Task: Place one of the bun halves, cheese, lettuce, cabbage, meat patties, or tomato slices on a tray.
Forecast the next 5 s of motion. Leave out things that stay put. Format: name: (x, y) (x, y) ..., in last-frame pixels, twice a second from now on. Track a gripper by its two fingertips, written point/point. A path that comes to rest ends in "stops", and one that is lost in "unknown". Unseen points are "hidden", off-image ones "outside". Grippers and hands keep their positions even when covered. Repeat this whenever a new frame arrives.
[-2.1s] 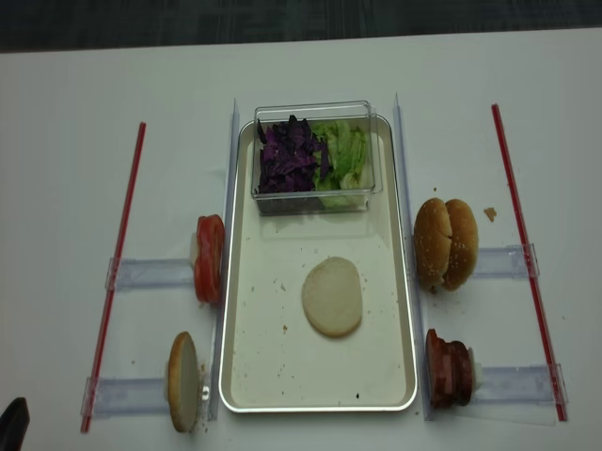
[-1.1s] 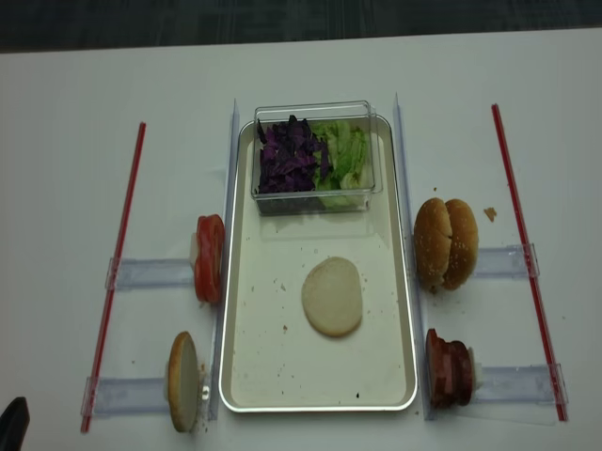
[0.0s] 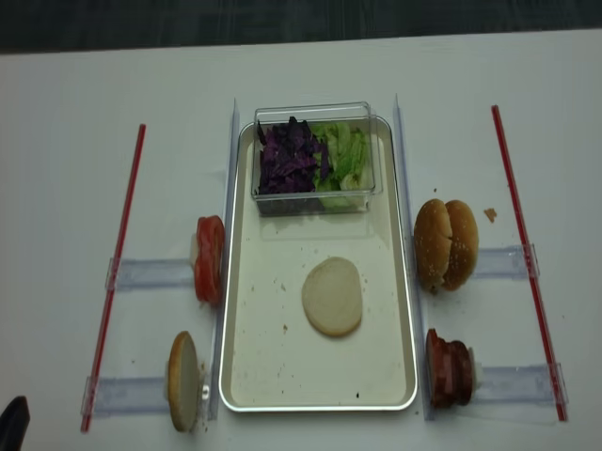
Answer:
right gripper: outside outside outside outside (565, 104)/(600, 103) (544, 105)/(591, 103) (519, 105)/(578, 103) (497, 106)/(561, 104) (471, 107)/(533, 106) (411, 111)/(470, 108) (355, 125)/(408, 119)

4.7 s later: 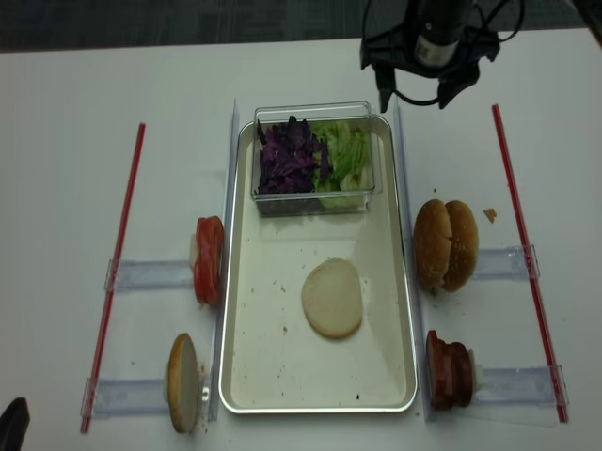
right gripper: (383, 113)/(441, 109) (342, 128)/(394, 122) (328, 138)/(378, 130) (324, 149)/(375, 140) (330, 161)/(377, 152) (328, 153)/(374, 144) (313, 159)/(358, 150) (310, 161)/(356, 153) (313, 163)/(358, 155) (320, 165)/(364, 157) (323, 164)/(361, 157)

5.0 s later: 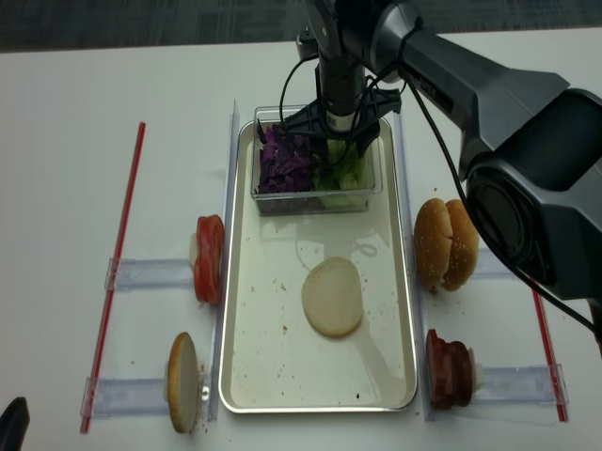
green lettuce leaf: (344, 152) (344, 153) (344, 156) (345, 158) (346, 157) (346, 154) (344, 136) (343, 131) (342, 133) (342, 176) (338, 239)
right gripper: (323, 164)/(361, 157) (326, 166)/(362, 158) (328, 174)/(359, 169) (332, 171)/(356, 166) (336, 164)/(352, 160) (339, 154)/(347, 153) (336, 135)/(342, 134) (335, 131)/(341, 130) (335, 133)/(341, 132) (333, 175)/(339, 175) (328, 239)/(333, 238)

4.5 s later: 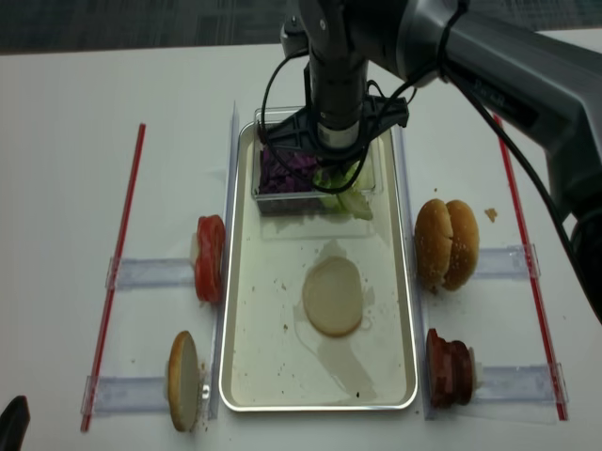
green lettuce leaf: (342, 179) (338, 241) (344, 286) (344, 300) (343, 299) (343, 298) (340, 297) (335, 296) stops
right gripper: (333, 178)/(339, 177) (328, 242)/(333, 241) (335, 285)/(340, 284) (334, 300)/(340, 299) (334, 299)/(340, 298) (334, 298)/(340, 298) (330, 299)/(341, 297) (320, 303)/(350, 295) (309, 303)/(365, 288) (297, 277)/(359, 260) (283, 234)/(345, 221)

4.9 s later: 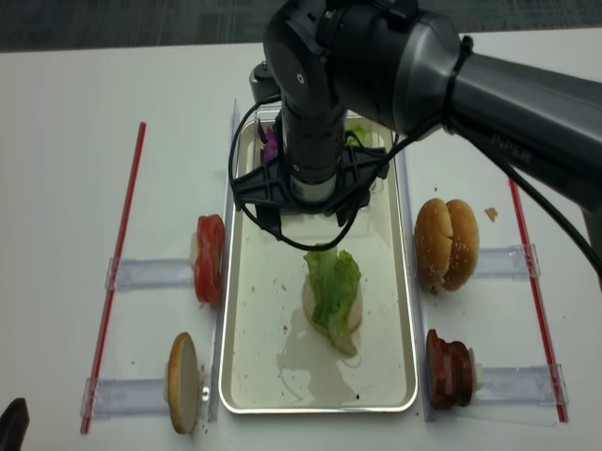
right gripper: (278, 240)/(340, 226) (308, 203)/(368, 194) (337, 167)/(396, 162) (433, 121)/(493, 118) (506, 96)/(569, 96) (512, 105)/(576, 105) (522, 121)/(589, 120) (547, 187)/(600, 187) outside outside outside

